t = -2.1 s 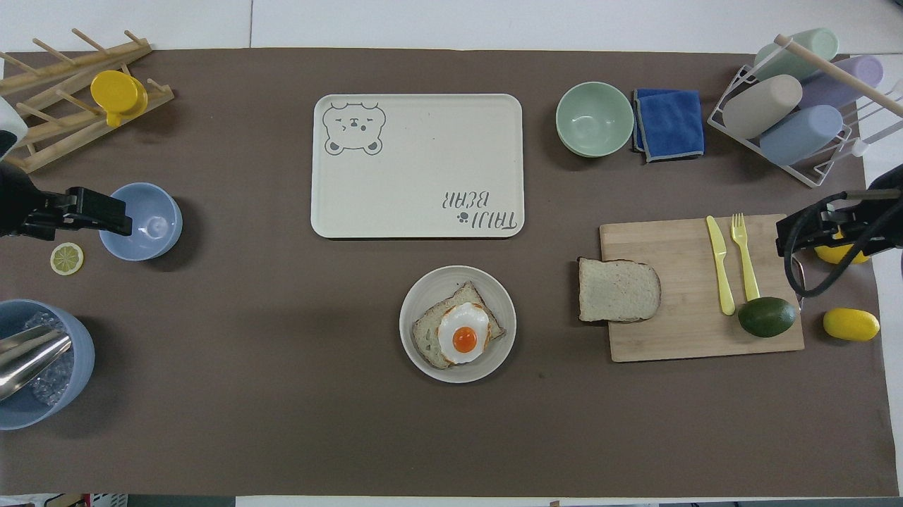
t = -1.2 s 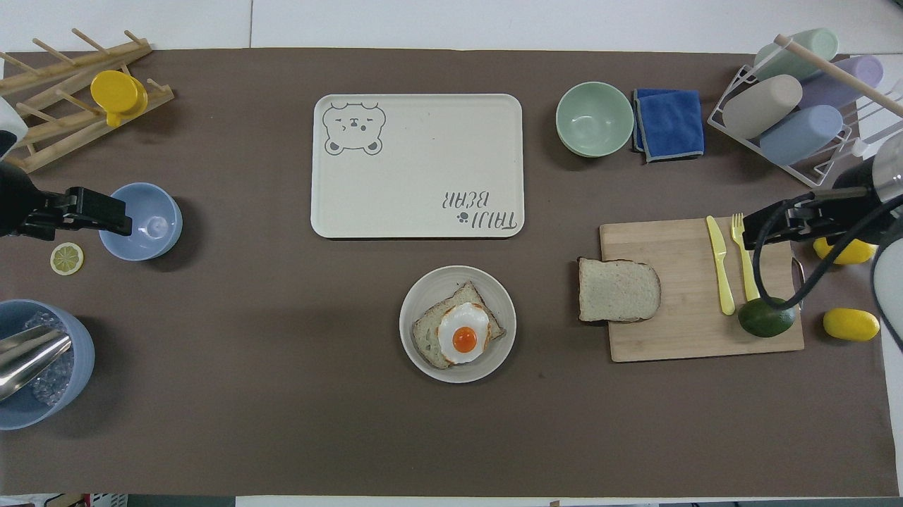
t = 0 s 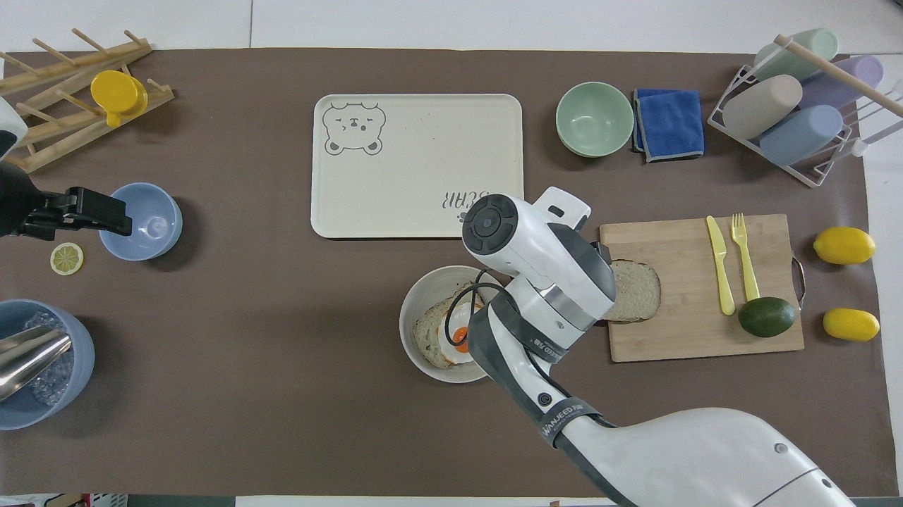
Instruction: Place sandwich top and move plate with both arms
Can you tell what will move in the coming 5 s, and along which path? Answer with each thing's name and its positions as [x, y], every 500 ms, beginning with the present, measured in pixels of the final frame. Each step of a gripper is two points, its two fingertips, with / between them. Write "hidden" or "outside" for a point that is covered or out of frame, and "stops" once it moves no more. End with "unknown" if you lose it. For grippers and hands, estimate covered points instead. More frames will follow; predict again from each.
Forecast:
plain bread slice: [618, 290] [619, 290] [614, 289] [570, 290] [470, 304] [466, 307] [459, 310] stops
robot's left gripper: [122, 224]/[49, 229] [122, 224]/[49, 229] [122, 224]/[49, 229] [121, 224]/[48, 229] [121, 224]/[48, 229] [121, 224]/[48, 229] [123, 224]/[50, 229] [232, 248]/[164, 253] [360, 290]/[305, 297] [398, 302]/[348, 310] [415, 323]/[380, 331]
robot's right gripper: [605, 270]/[555, 281] [611, 284]/[570, 293] [604, 293]/[585, 297] [542, 285]/[536, 287] [446, 315]/[442, 315] [439, 321]/[433, 322] [454, 304]/[409, 311] [622, 229]/[556, 225] [785, 229]/[707, 227] [839, 240]/[760, 243] [863, 240]/[785, 244]

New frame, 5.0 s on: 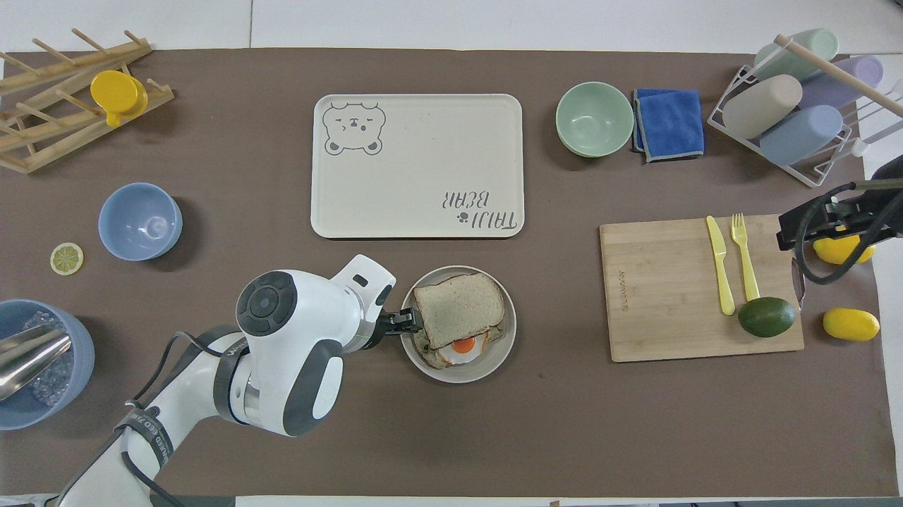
plain bread slice: [459, 310] [459, 310] [458, 308] [453, 298] [418, 196] [397, 144] [399, 148] stops
round off-white plate: [457, 324] [457, 324] [461, 322] [456, 314] [423, 215] [403, 162] [402, 165] stops
bread slice with fried egg: [459, 327] [459, 327] [461, 325] [456, 316] [422, 217] [401, 164] [401, 168] stops
robot's left gripper: [415, 323]/[380, 331] [414, 326]/[398, 330] [409, 329]/[407, 329] [395, 308]/[393, 309] [351, 210]/[349, 211] [342, 162]/[340, 163] [352, 171]/[350, 171] [355, 165]/[328, 170] [247, 136]/[196, 150] [140, 186]/[69, 196] [138, 240]/[64, 247]

